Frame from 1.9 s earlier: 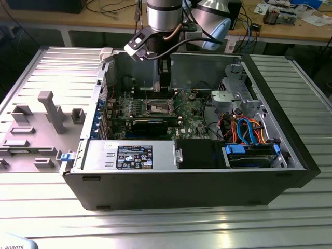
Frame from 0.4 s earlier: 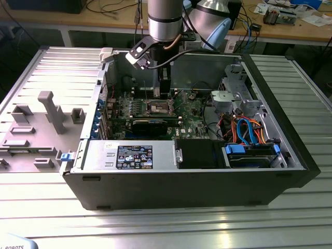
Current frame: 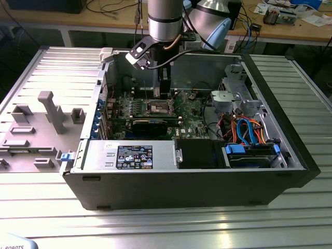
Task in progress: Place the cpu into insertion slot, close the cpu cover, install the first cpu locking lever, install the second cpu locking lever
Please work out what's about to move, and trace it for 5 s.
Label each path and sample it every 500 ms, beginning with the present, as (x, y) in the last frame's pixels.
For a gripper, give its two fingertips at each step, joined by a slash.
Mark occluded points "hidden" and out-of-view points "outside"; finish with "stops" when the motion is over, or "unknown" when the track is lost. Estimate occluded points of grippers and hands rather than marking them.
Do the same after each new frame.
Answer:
silver CPU chip: (163, 94) (163, 95) (163, 97) (163, 99) (162, 101) (161, 103) (160, 105) stops
gripper: (164, 98)/(163, 89) (164, 99)/(163, 89) (164, 100)/(163, 91) (164, 103)/(163, 93) (163, 105)/(162, 95) (162, 108)/(161, 98) (161, 110)/(160, 101) stops

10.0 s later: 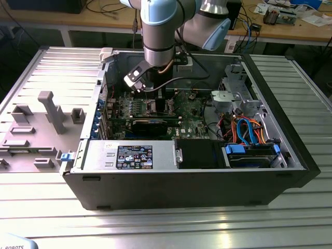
gripper: (160, 114)/(160, 101) (160, 113)/(160, 100) (161, 113)/(160, 100) (161, 113)/(160, 100) (161, 113)/(160, 100) (161, 113)/(160, 100) (161, 112)/(160, 100) (161, 111)/(160, 98) (160, 109)/(160, 96) (160, 107)/(160, 100) (160, 105)/(160, 103)

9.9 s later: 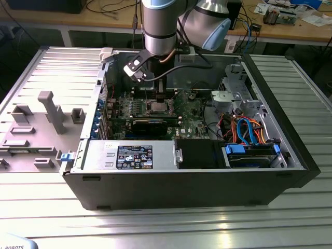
gripper: (160, 102)/(160, 102) (160, 101)/(160, 101) (160, 101)/(160, 101) (160, 101)/(160, 101) (160, 100)/(160, 100) (161, 98)/(161, 98) (161, 96)/(161, 96) (161, 94)/(161, 94) stops

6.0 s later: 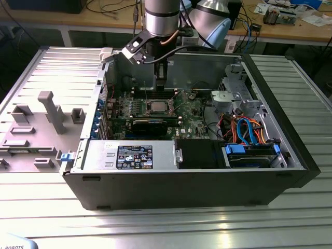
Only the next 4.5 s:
gripper: (160, 90)/(160, 90) (161, 90)/(161, 90) (162, 90)/(162, 90) (162, 90)/(162, 90) (162, 89)/(162, 89) (165, 90)/(165, 89) (167, 90)/(167, 89) stops

